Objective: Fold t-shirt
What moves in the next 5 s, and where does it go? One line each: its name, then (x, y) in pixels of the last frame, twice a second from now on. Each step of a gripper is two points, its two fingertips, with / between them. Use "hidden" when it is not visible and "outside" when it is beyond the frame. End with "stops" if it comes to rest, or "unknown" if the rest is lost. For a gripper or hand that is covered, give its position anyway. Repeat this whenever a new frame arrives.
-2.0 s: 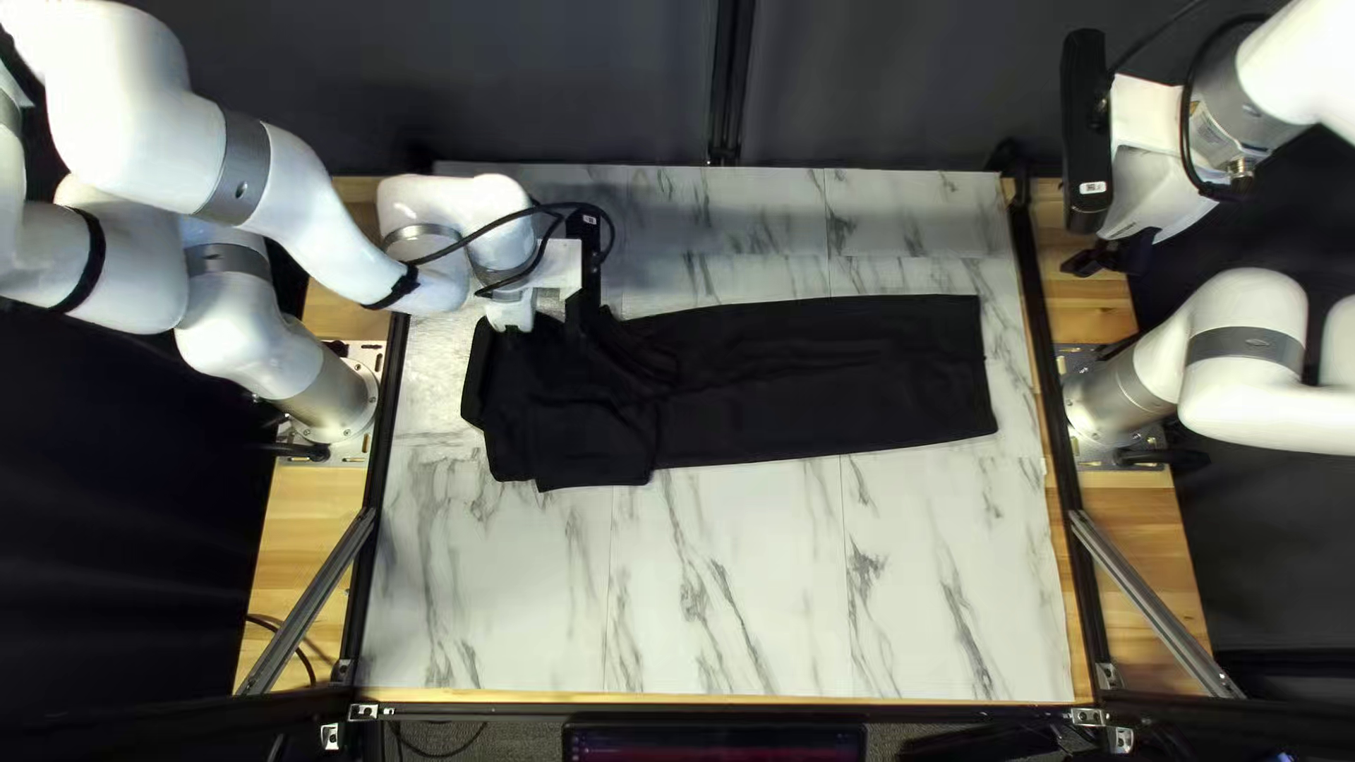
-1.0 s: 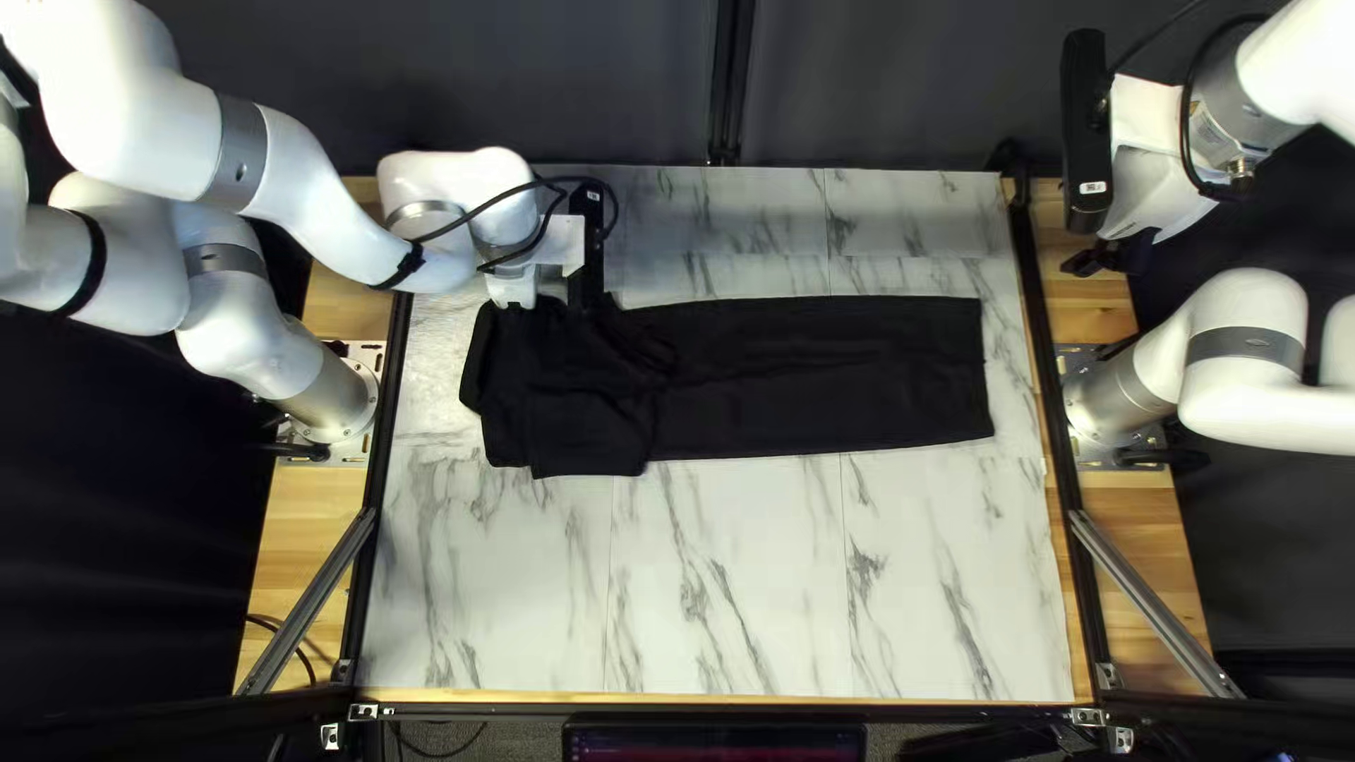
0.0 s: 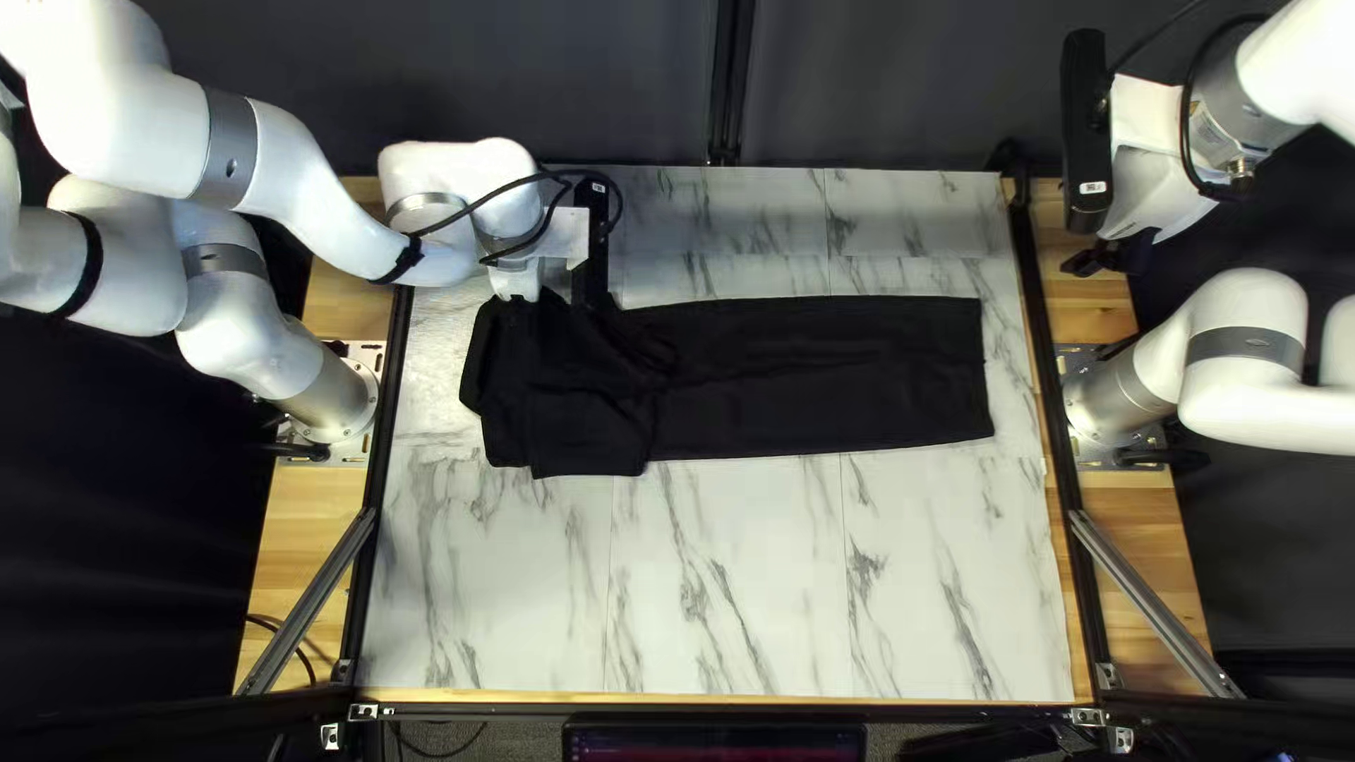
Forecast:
left gripper: (533, 315)/(542, 315) (528, 305)/(539, 304) (523, 294)/(536, 292) (514, 326)/(546, 322) (506, 358)/(557, 351) (522, 378)/(569, 372) (541, 371)/(568, 367) (548, 368)/(557, 366) (544, 382)/(554, 380) (528, 389)/(546, 387) (510, 372)/(556, 368)

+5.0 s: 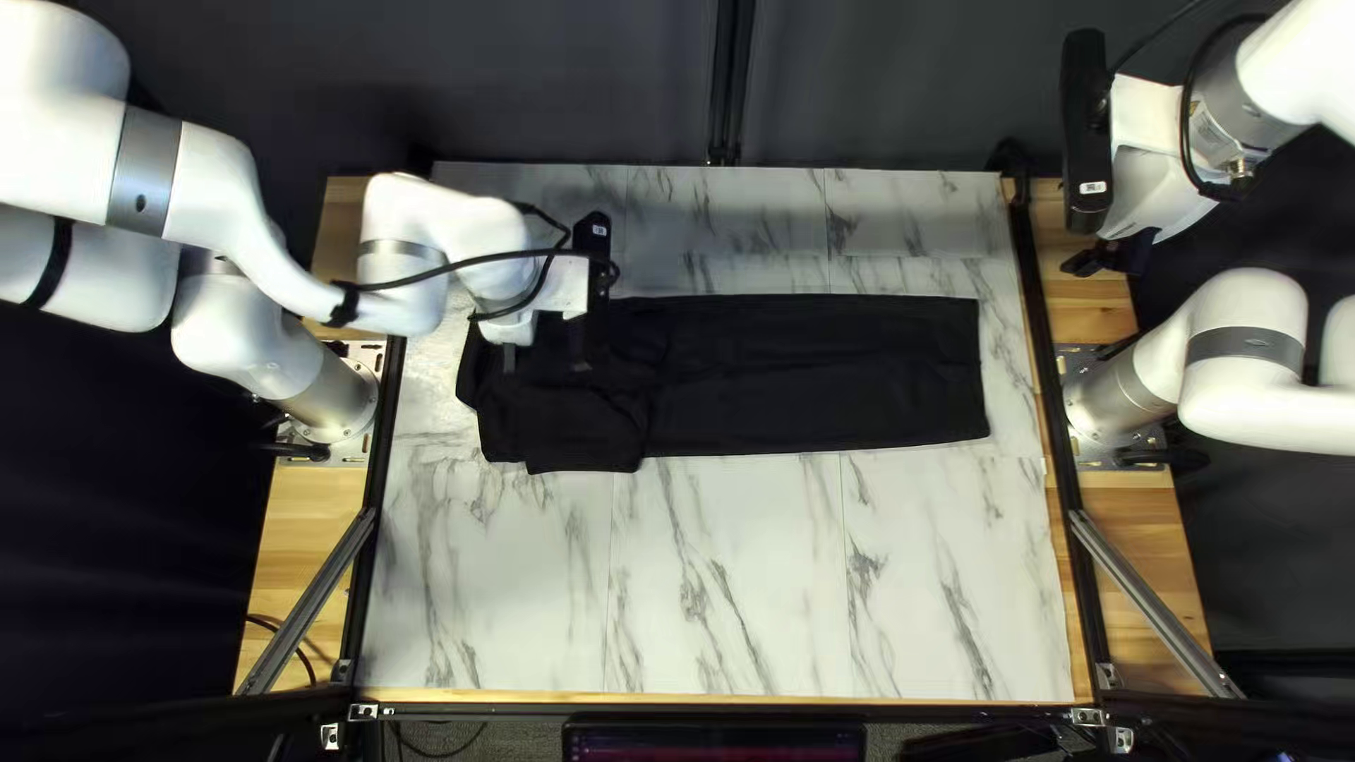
left gripper: (508, 370)/(557, 366) (527, 312)/(573, 308) (519, 297)/(565, 293) (519, 328)/(565, 324) (519, 330)/(565, 326) (522, 337)/(569, 333) (506, 357)/(553, 354) (492, 371)/(539, 370) (479, 378)/(527, 378) (465, 384)/(516, 386) (471, 362)/(524, 363)

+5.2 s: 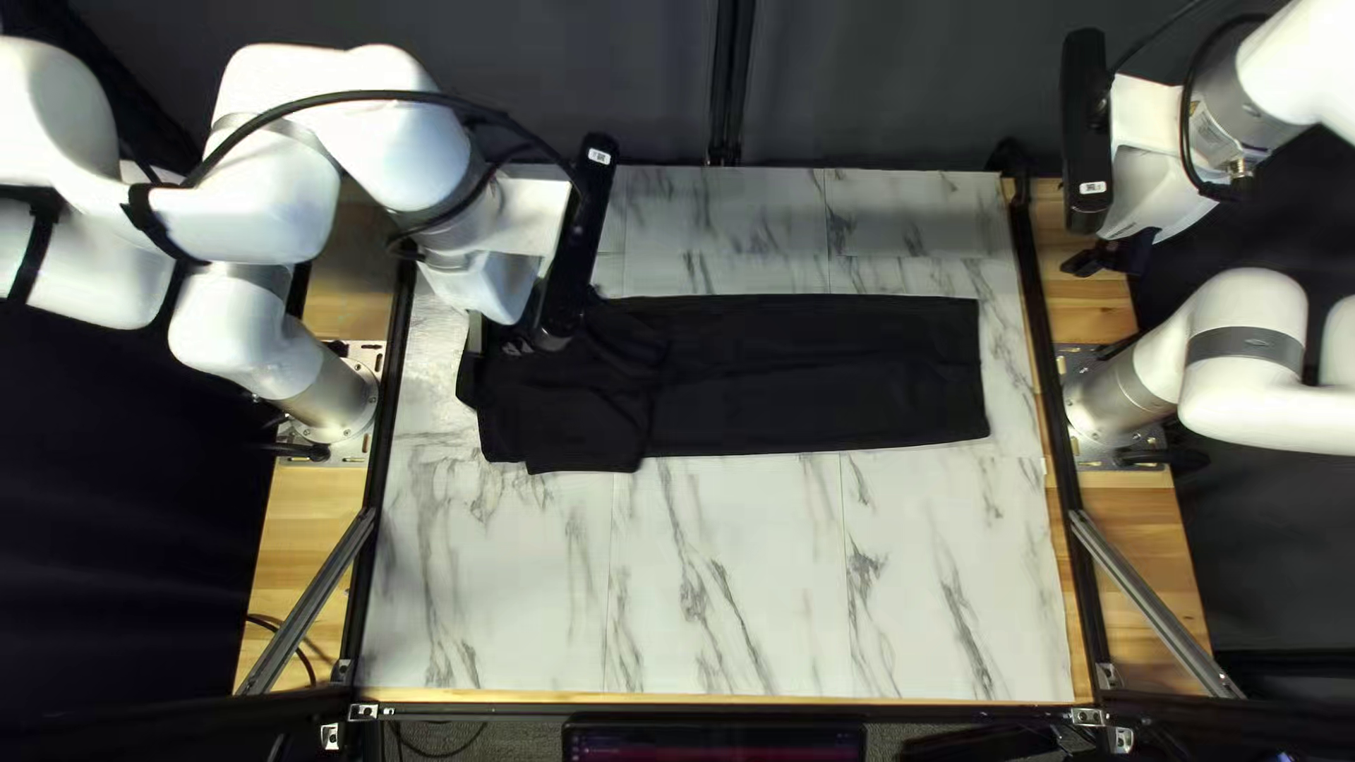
left gripper: (474, 353)/(527, 353) (462, 335)/(517, 333) (413, 284)/(474, 282) (375, 243)/(438, 248) stops
right gripper: (1063, 267)/(1080, 275) (1063, 267)/(1080, 275) (1063, 267)/(1080, 275) (1063, 267)/(1080, 275) (1050, 267)/(1067, 276) (983, 270)/(1000, 280) (967, 284)/(982, 296) (950, 298)/(964, 312) (942, 308)/(954, 323) (948, 315)/(958, 327) (947, 320)/(957, 331)

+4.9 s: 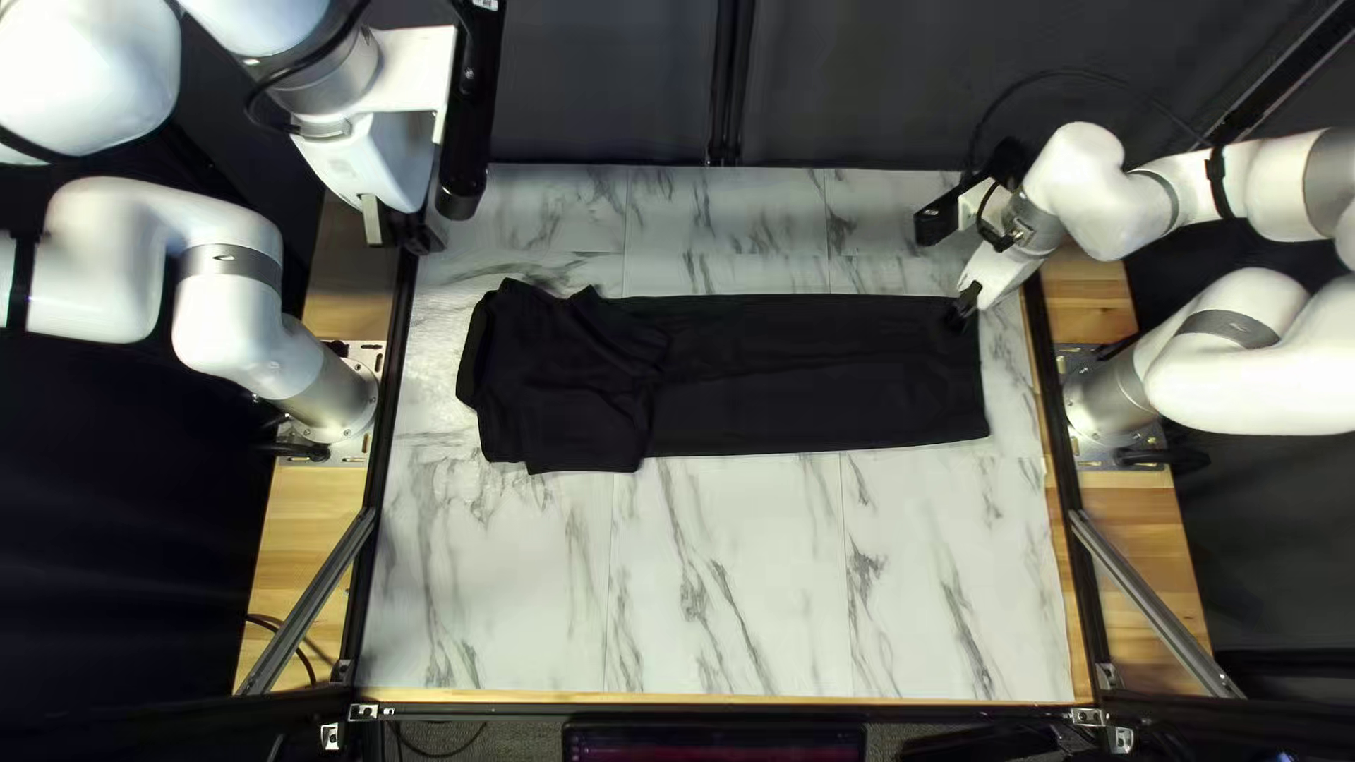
black t-shirt: (714, 377) (714, 377) (709, 377) (702, 377) (698, 377) (697, 377) (697, 377) (697, 377) (696, 377) (690, 376) (678, 375)
right gripper: (944, 320)/(955, 332) (955, 320)/(962, 327) (922, 322)/(928, 329) (878, 326)/(884, 332) (857, 337)/(865, 344) (873, 358)/(886, 369) (901, 391)/(915, 404) (938, 433)/(950, 445) (946, 436)/(954, 444) (935, 421)/(941, 427) (886, 404)/(893, 410)

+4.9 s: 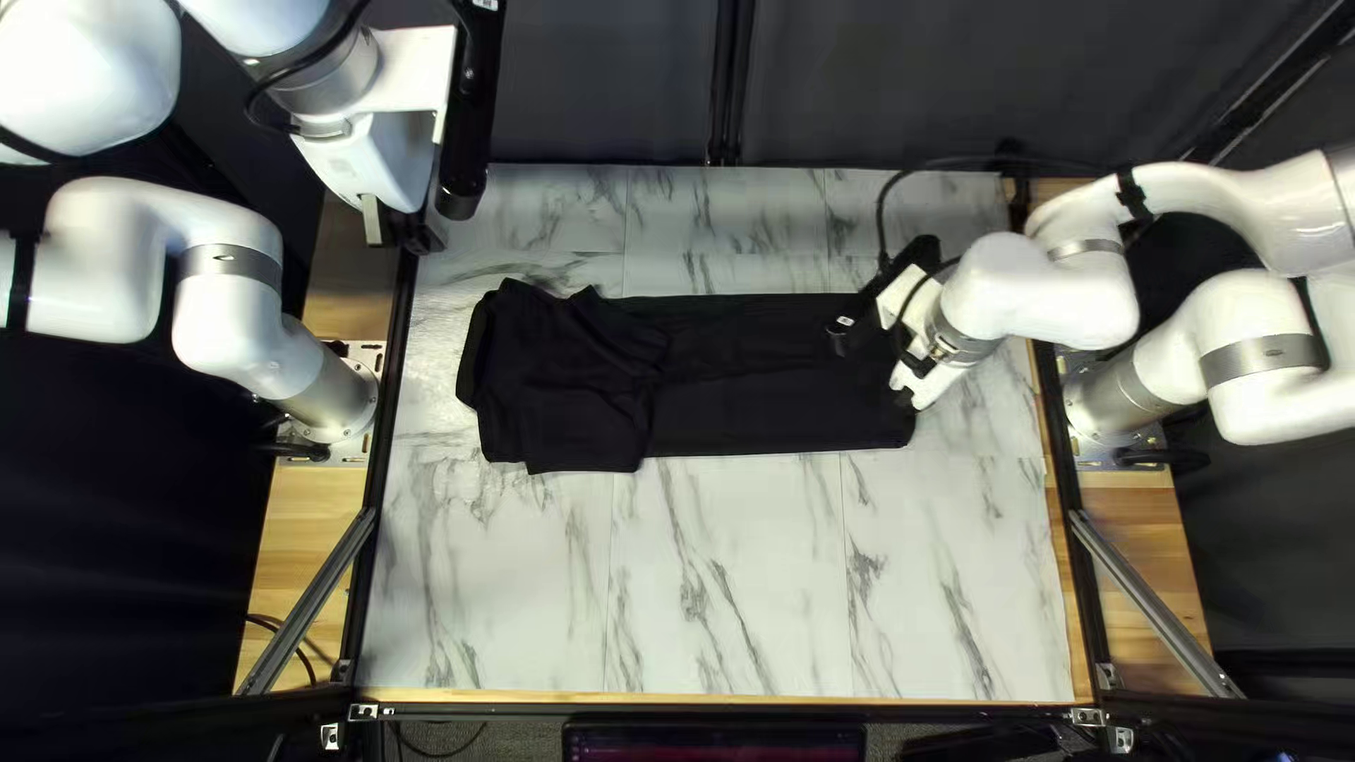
right gripper: (893, 402)/(900, 409) (849, 412)/(855, 419) (817, 428)/(826, 436) (799, 402)/(812, 414) (781, 376)/(799, 393) (763, 350)/(786, 371) (772, 344)/(787, 358) (780, 339)/(786, 345) (764, 323)/(771, 329) (745, 322)/(752, 328) (761, 375)/(770, 385)

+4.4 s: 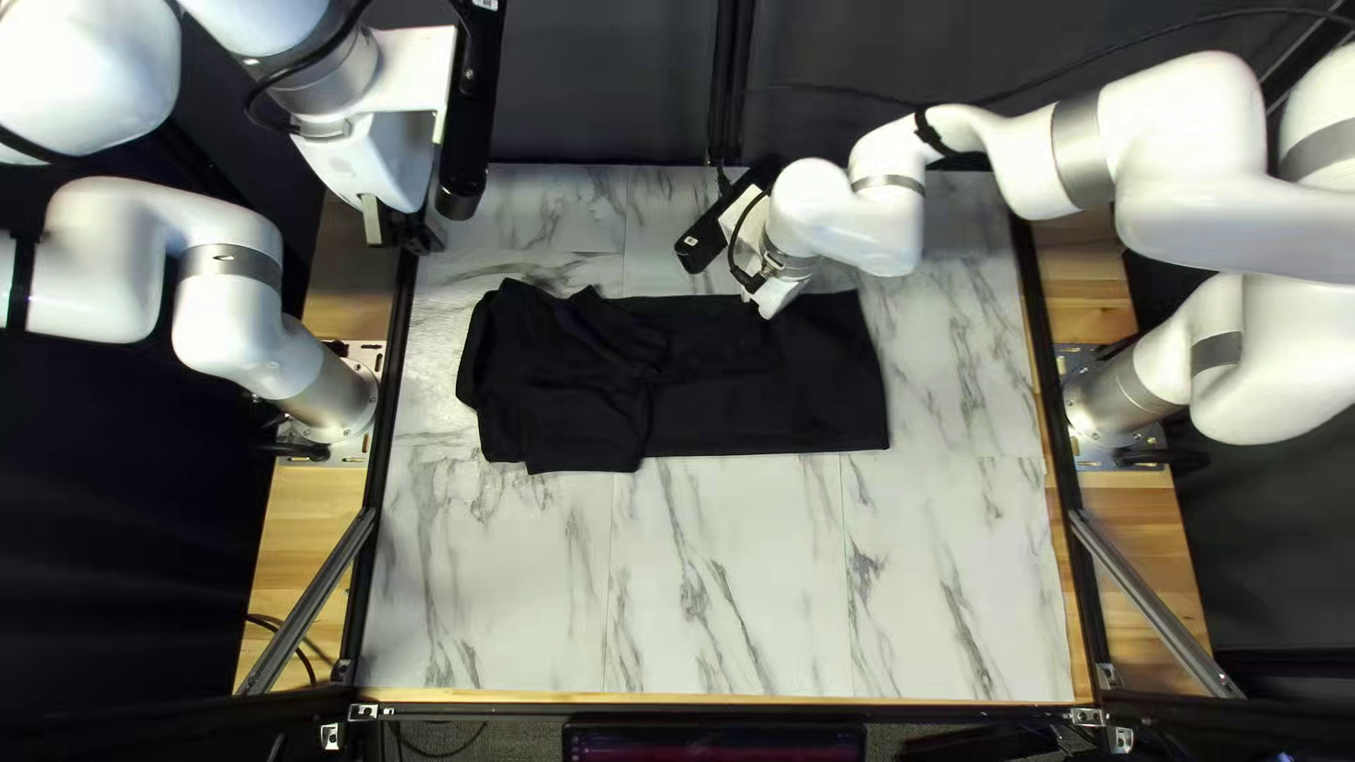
right gripper: (743, 315)/(749, 322) (759, 368)/(768, 378) (775, 421)/(786, 434) (783, 450)/(794, 462) (783, 447)/(790, 454) (758, 445)/(764, 451) (730, 448)/(744, 461) (707, 435)/(729, 455) (689, 354)/(710, 375) (693, 334)/(710, 351) (701, 329)/(713, 340)

